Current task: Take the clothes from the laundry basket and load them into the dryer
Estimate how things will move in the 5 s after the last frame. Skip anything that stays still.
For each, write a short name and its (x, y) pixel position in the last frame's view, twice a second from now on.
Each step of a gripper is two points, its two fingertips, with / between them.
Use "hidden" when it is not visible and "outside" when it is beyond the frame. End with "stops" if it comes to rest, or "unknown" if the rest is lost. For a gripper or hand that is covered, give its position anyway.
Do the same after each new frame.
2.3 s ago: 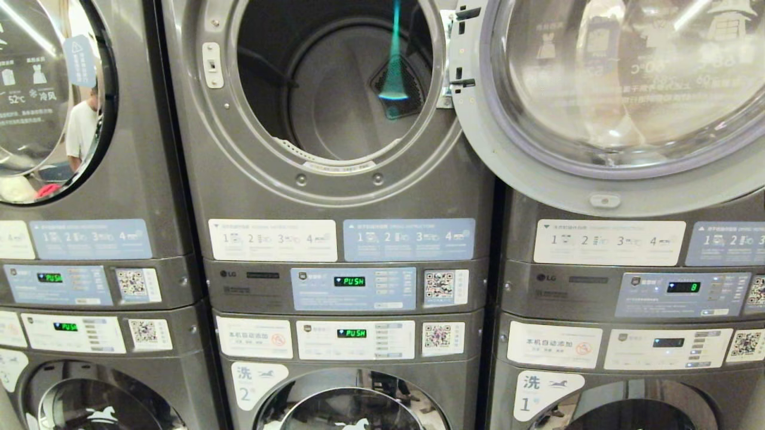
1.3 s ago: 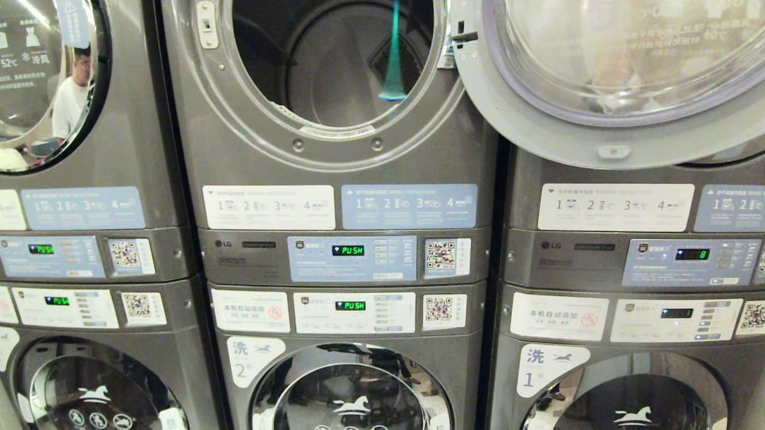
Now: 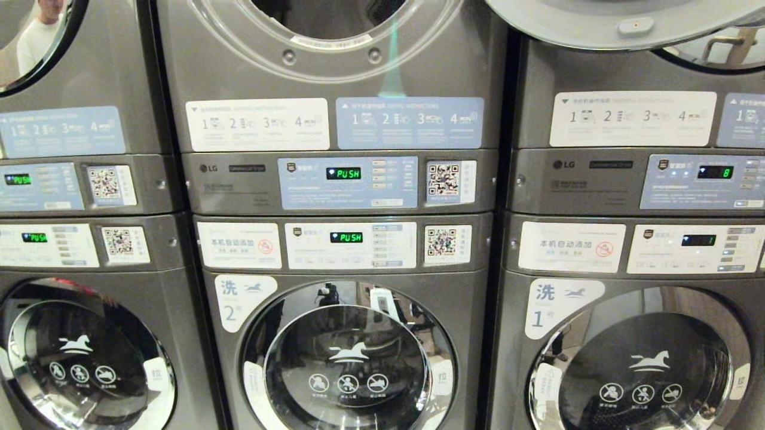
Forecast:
green perforated laundry basket: hidden hidden hidden hidden hidden hidden (724, 424) (731, 416) (739, 406) stops

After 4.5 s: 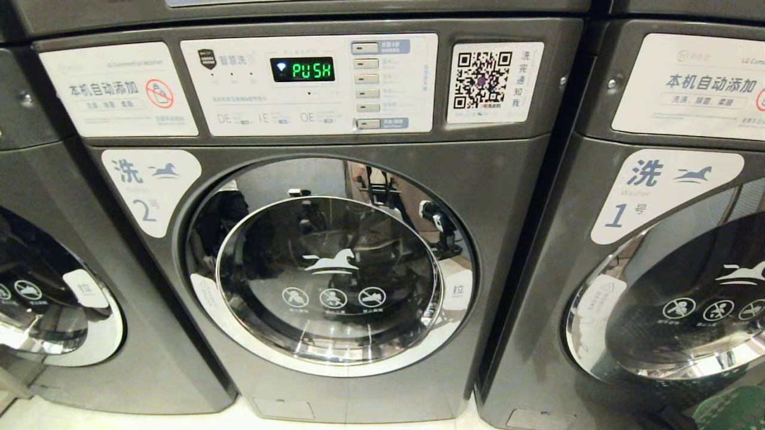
black printed T-shirt: hidden hidden hidden hidden (681, 420) (684, 415) (693, 407) (697, 403) stops

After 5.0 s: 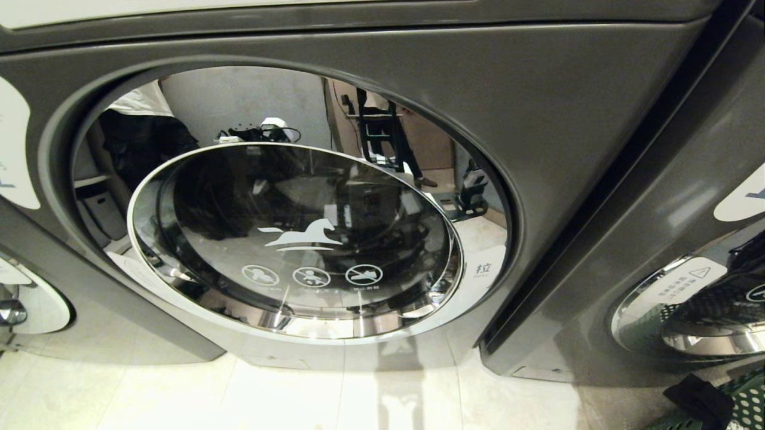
green perforated laundry basket: (735, 407) (735, 407) (735, 407) (735, 407) (735, 407) (735, 407) (723, 410) stops
robot's right gripper: outside outside outside outside outside (740, 410)/outside (728, 397)/outside (713, 401)/(698, 427) (710, 418)/(709, 420) outside outside

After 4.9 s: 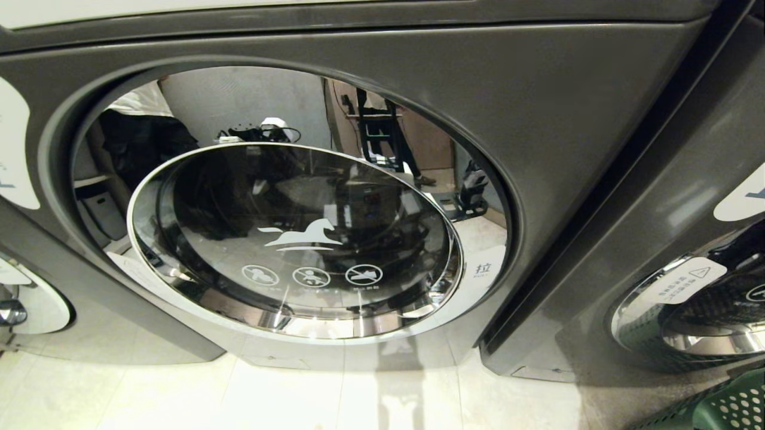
green perforated laundry basket: (722, 407) (722, 407) hidden hidden hidden hidden hidden hidden hidden (744, 405) (743, 405)
black printed T-shirt: hidden hidden hidden hidden (709, 403) (707, 403) (705, 403) (706, 395) (697, 404) (679, 411) (676, 411)

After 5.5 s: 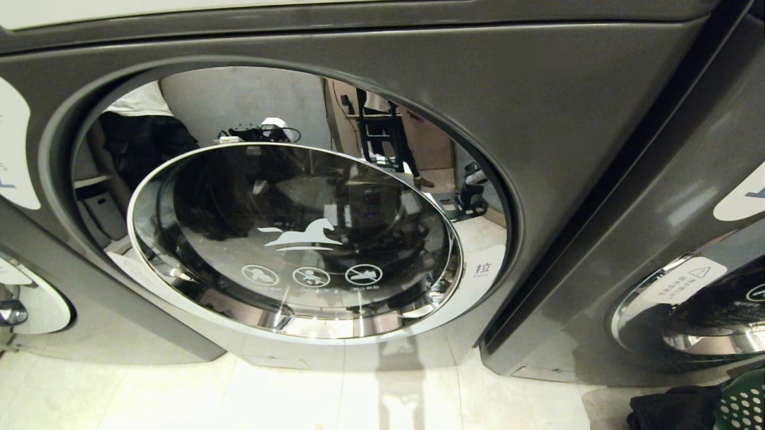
green perforated laundry basket: (742, 405) (741, 405) (733, 412) stops
black printed T-shirt: (675, 411) (673, 411) (657, 413) (654, 414) stops

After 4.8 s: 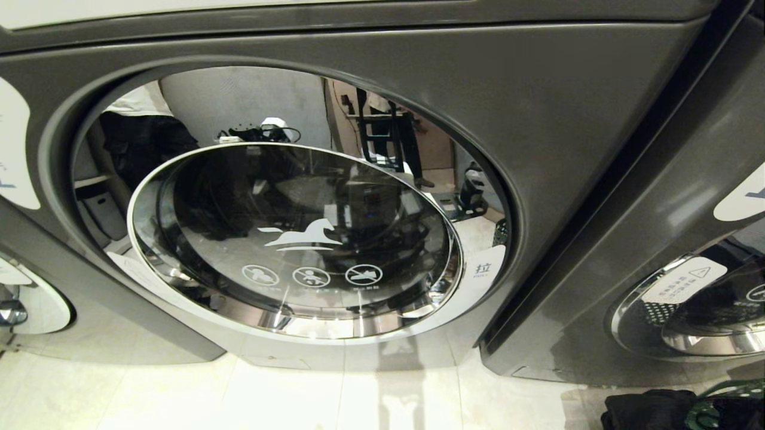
black printed T-shirt: (649, 412) (649, 412) (649, 412) (649, 412) (649, 412) (652, 413) (665, 414) (674, 401) (683, 385) (692, 369) (681, 392)

